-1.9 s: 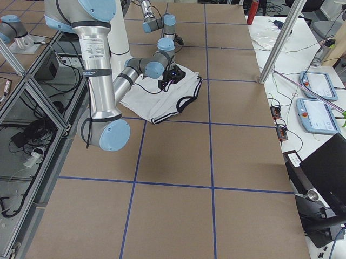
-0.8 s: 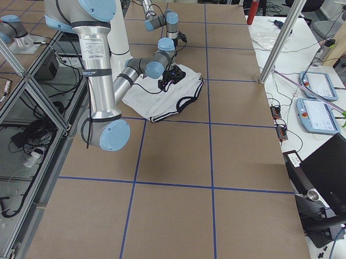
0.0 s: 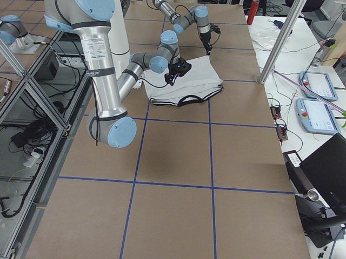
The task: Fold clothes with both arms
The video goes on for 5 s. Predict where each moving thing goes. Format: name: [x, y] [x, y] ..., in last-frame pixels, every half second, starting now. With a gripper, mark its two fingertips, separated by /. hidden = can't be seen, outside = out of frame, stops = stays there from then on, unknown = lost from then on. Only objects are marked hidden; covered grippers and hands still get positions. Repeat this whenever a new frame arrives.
grey shirt with black trim: [184, 82] [188, 83] [192, 83] [195, 84] [195, 84] [195, 84] [195, 84] [195, 84] [195, 84] [192, 84] [191, 85]
robot's left gripper: [208, 55]/[208, 55] [227, 62]/[227, 62] [230, 62]/[232, 64] [219, 55]/[221, 56] [214, 50]/[216, 51] [210, 47]/[211, 48] stops
robot's right gripper: [182, 76]/[172, 85] [189, 74]/[179, 83] [191, 76]/[182, 85] [186, 72]/[180, 81] [174, 73]/[175, 82] [164, 77]/[166, 81] [163, 80]/[165, 84] [163, 83]/[164, 84] [165, 84]/[165, 84] [158, 91]/[158, 91] [158, 90]/[159, 93]

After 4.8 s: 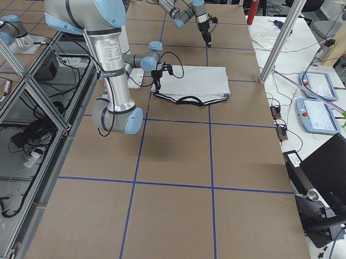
robot's left gripper: [208, 47]/[210, 48] [208, 47]/[210, 48] [208, 47]/[210, 48] [208, 47]/[210, 48] [208, 47]/[210, 48] [208, 47]/[210, 48] [208, 47]/[210, 48] [208, 47]/[210, 48] [208, 47]/[210, 48] [206, 45]/[208, 46] [185, 49]/[187, 49]
robot's right gripper: [157, 92]/[157, 92] [159, 84]/[159, 91] [164, 79]/[157, 87] [161, 83]/[152, 89] [159, 86]/[149, 92] [157, 87]/[149, 92] [157, 88]/[150, 93] [157, 89]/[151, 92] [155, 89]/[154, 89] stops

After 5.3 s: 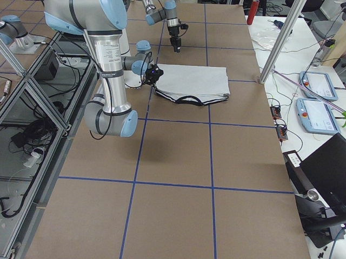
robot's left gripper: [173, 54]/[176, 54] [159, 60]/[162, 62] [157, 63]/[159, 64] [157, 64]/[159, 65] [157, 65]/[159, 65] [158, 65]/[158, 65] [155, 57]/[155, 57] [152, 50]/[152, 50] [172, 45]/[172, 45] [196, 48]/[196, 48] [208, 54]/[208, 54]
robot's right gripper: [155, 87]/[154, 87] [155, 87]/[154, 87] [155, 87]/[154, 87] [155, 87]/[154, 87] [155, 87]/[154, 88] [155, 87]/[154, 87] [153, 83]/[153, 83] [152, 75]/[151, 75] [173, 71]/[173, 72] [194, 76]/[193, 76] [206, 82]/[205, 83]

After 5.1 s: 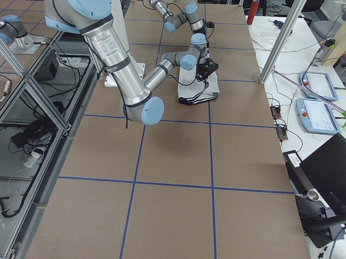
robot's left gripper: [210, 55]/[210, 55] [220, 52]/[221, 52] [225, 43]/[226, 45] [226, 17]/[225, 19] outside/[220, 2] outside outside outside outside outside outside
robot's right gripper: [209, 84]/[208, 85] [229, 86]/[225, 93] [241, 98]/[238, 109] [245, 123]/[247, 136] [240, 149]/[242, 167] [222, 164]/[225, 184] [216, 167]/[218, 186] [214, 164]/[217, 182] [209, 162]/[212, 180] [202, 160]/[204, 179] [200, 162]/[202, 180]

